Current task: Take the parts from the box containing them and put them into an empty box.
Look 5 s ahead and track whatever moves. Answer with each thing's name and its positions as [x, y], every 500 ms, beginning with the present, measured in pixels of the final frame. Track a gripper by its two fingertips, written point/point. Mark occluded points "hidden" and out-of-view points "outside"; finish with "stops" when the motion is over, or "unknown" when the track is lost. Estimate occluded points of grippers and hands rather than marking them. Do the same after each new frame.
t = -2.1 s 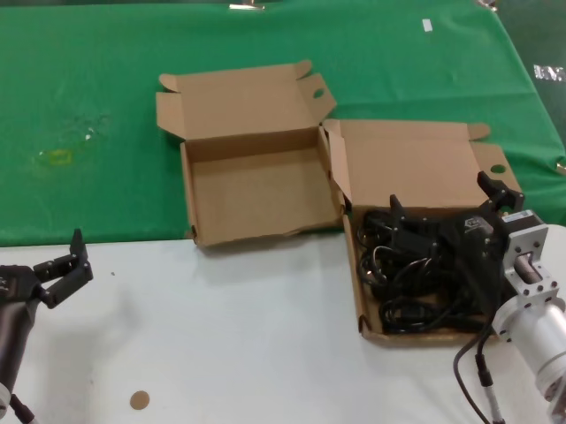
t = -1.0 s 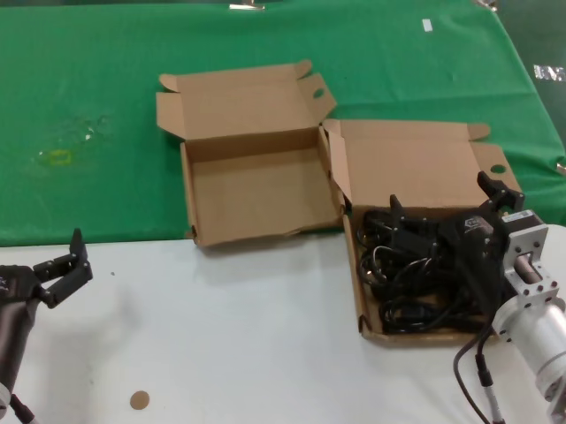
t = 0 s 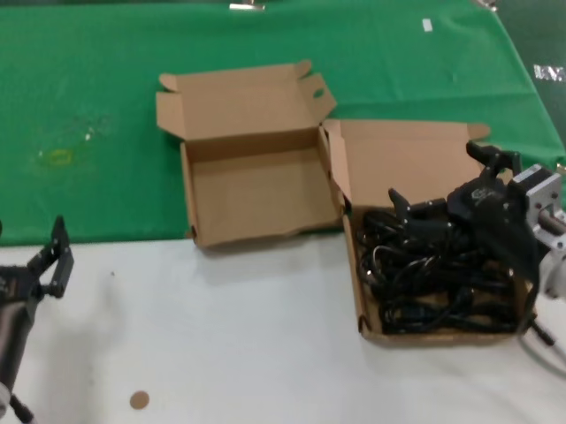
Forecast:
bundled black power cord: [431, 262] [431, 262] [431, 262] [431, 262] [431, 262] [433, 255] [424, 210] [351, 160] [283, 146] [250, 152] [258, 155]
robot's left gripper: outside/[65, 223] [17, 222]/[50, 220] [29, 220]/[39, 219] stops
robot's right gripper: [396, 194]/[470, 149] [431, 236]/[462, 155] [467, 286]/[456, 199] [455, 289]/[439, 211] [449, 283]/[436, 225] [446, 264]/[438, 233] [446, 226]/[443, 210] [364, 159]/[362, 143] [273, 148]/[272, 132] [260, 155]/[259, 140] [271, 158]/[270, 144]

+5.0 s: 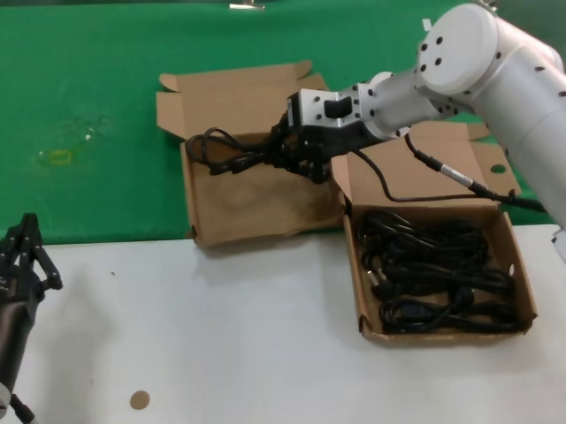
bundled black power cord: [258, 155] [253, 194] stops
robot's left gripper: [30, 219]/[38, 219] [30, 219]/[38, 219] [30, 219]/[38, 219] [25, 220]/[43, 219] [12, 223]/[55, 220] outside/[71, 225] outside/[79, 229] stops
robot's right gripper: [271, 158]/[270, 143] [276, 162]/[272, 134] [280, 166]/[275, 116] [259, 187]/[264, 111] [244, 194]/[273, 116] [262, 191]/[313, 125] [310, 190]/[379, 143] [379, 198]/[461, 172] [395, 200]/[478, 178] stops

